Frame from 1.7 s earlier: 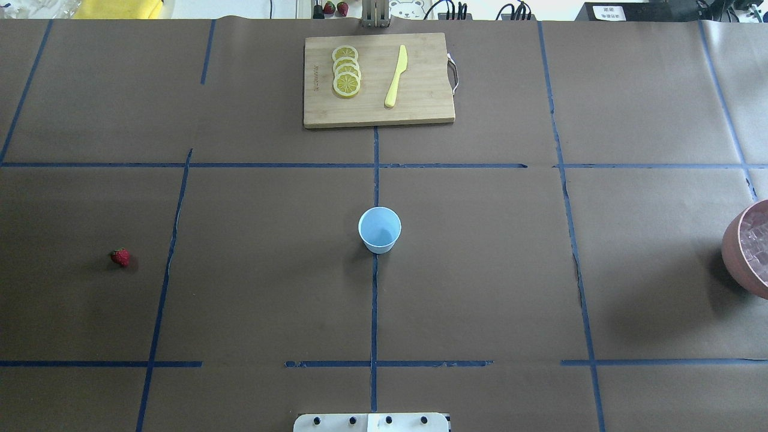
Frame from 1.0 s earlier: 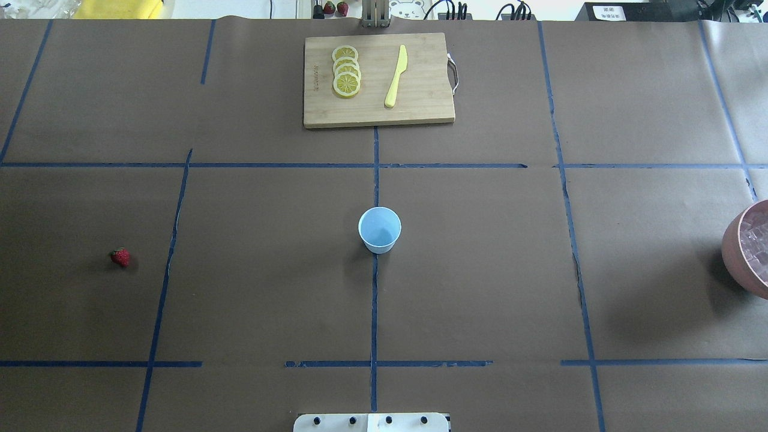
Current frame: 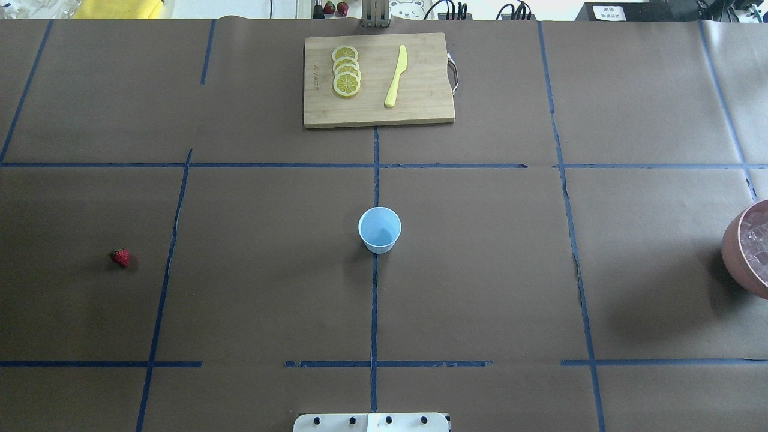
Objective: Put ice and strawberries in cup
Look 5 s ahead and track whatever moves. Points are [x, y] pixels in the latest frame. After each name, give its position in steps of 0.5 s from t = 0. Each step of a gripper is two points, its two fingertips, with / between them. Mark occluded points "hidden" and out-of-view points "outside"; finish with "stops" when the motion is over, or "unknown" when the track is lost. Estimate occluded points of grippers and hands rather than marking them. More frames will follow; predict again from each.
black robot gripper: outside outside outside outside outside [752, 210]/[757, 217] [755, 222]/[759, 229] [757, 236]/[762, 244] stops

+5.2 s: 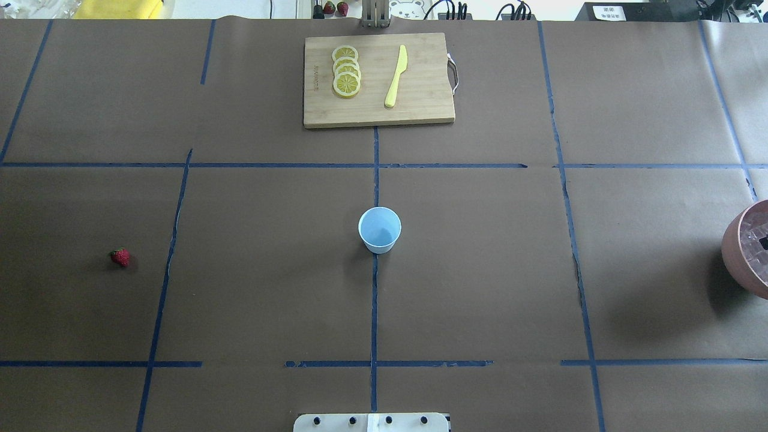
clear ice cube: hidden hidden hidden hidden [685, 155] [558, 167] [452, 189] [385, 215] [377, 222] [378, 229] [378, 236]
black robot gripper: [760, 241]/[763, 248] [760, 241]/[764, 248] [757, 237]/[762, 244] [721, 196]/[726, 204] [684, 155]/[690, 164] [550, 168]/[564, 168] [441, 193]/[463, 190] [375, 218]/[395, 218] [367, 223]/[386, 223] [364, 223]/[392, 223] [375, 214]/[417, 215]

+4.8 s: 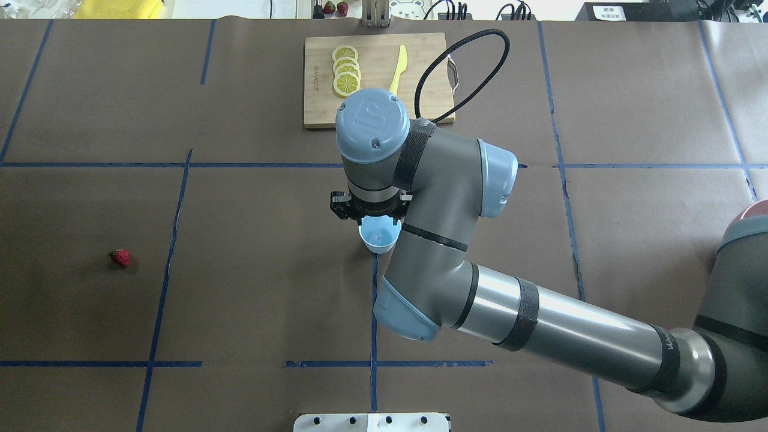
black robot gripper: [359, 221]/[397, 221] [404, 202]/[453, 204] [453, 184]/[508, 190] [553, 194]/[563, 205] [648, 203]/[654, 219] [744, 220]/[750, 233] outside outside outside outside outside

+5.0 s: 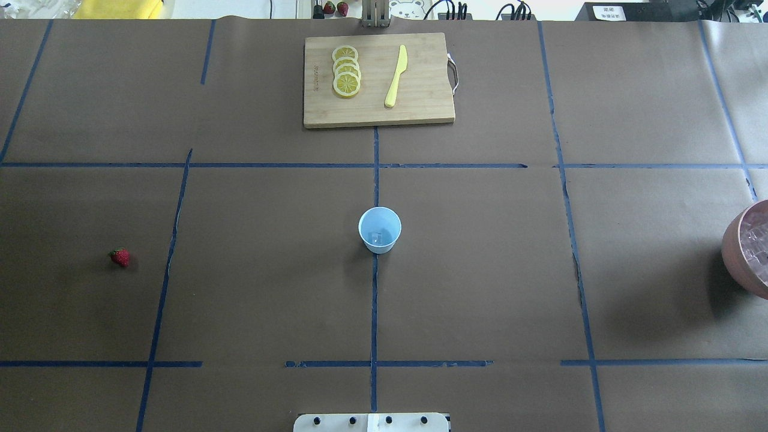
clear ice cube: hidden hidden hidden hidden hidden hidden hidden [703, 205] [648, 192] [514, 190] [423, 211]
black robot gripper: outside outside [764, 264]/[767, 269] [764, 266]/[767, 271] [764, 266]/[767, 271] [764, 262]/[767, 267] [765, 254]/[767, 259] [726, 222]/[729, 230] [645, 190]/[649, 200] [507, 191]/[520, 194] [413, 214]/[431, 212]

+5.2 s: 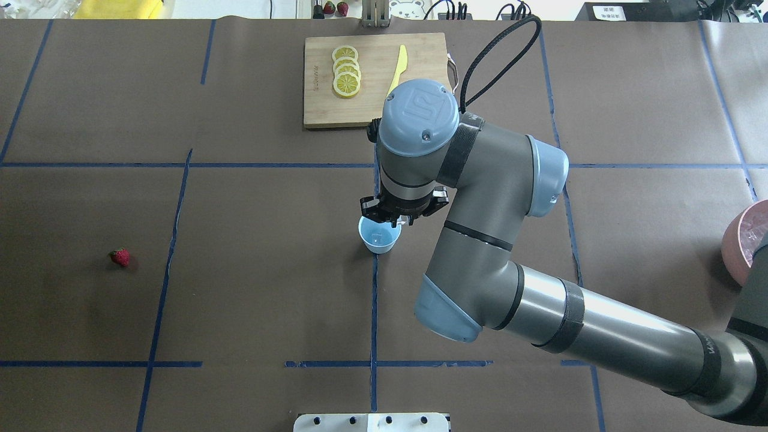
clear ice cube: [403, 221] [392, 229] [383, 229] [380, 229] [383, 233] stops
black robot gripper: [394, 223]/[412, 221] [384, 232]/[402, 229] [373, 232]/[391, 229] [371, 232]/[390, 229] [358, 227]/[402, 220] [370, 206]/[427, 198] [472, 205]/[497, 207] [598, 196]/[606, 211] [694, 191]/[702, 205] [755, 197]/[763, 208] outside

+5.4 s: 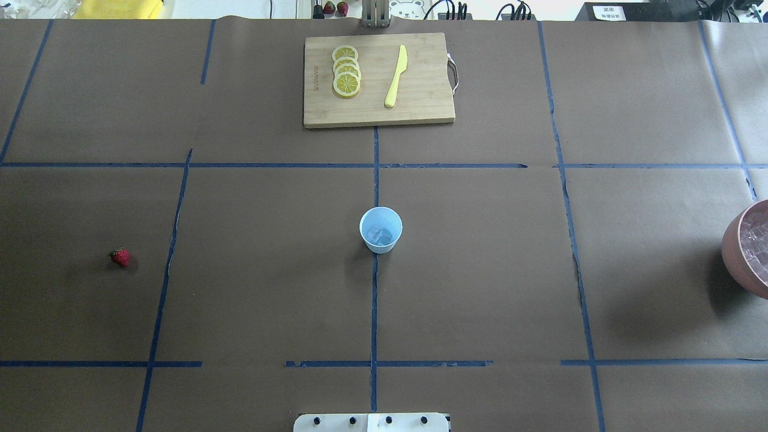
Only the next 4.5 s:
clear ice cube: hidden hidden hidden hidden hidden hidden hidden hidden [727, 183] [614, 179]
black robot gripper: outside outside outside outside outside outside outside outside [723, 181]/[729, 190] [610, 177]/[616, 184]

